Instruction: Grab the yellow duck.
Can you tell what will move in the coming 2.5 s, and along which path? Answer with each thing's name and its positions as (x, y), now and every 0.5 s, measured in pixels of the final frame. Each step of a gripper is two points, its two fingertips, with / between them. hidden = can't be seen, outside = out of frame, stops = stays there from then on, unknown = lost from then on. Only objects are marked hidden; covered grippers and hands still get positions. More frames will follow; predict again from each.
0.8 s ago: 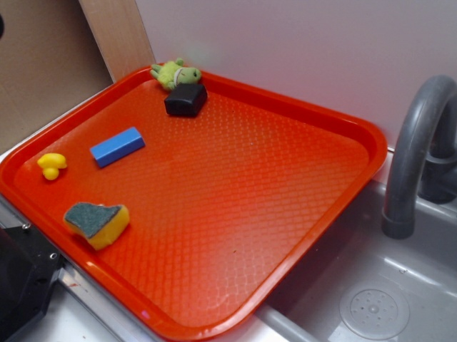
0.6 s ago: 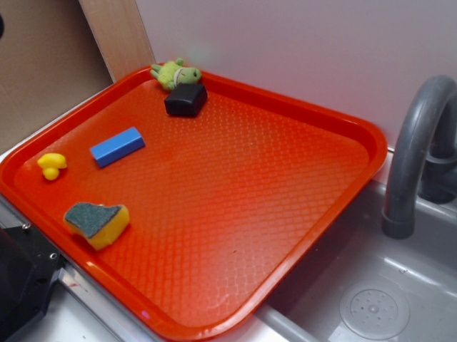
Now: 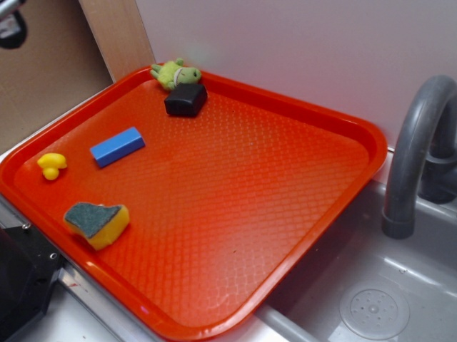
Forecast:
yellow rubber duck: (52, 165) (52, 165) (52, 165) (52, 165) (45, 167) (41, 167)
robot's right gripper: outside/(18, 42) (53, 35)/(81, 62) (57, 89)/(78, 115) (62, 141)/(82, 164) (58, 159)/(79, 183) (50, 163)/(64, 179)

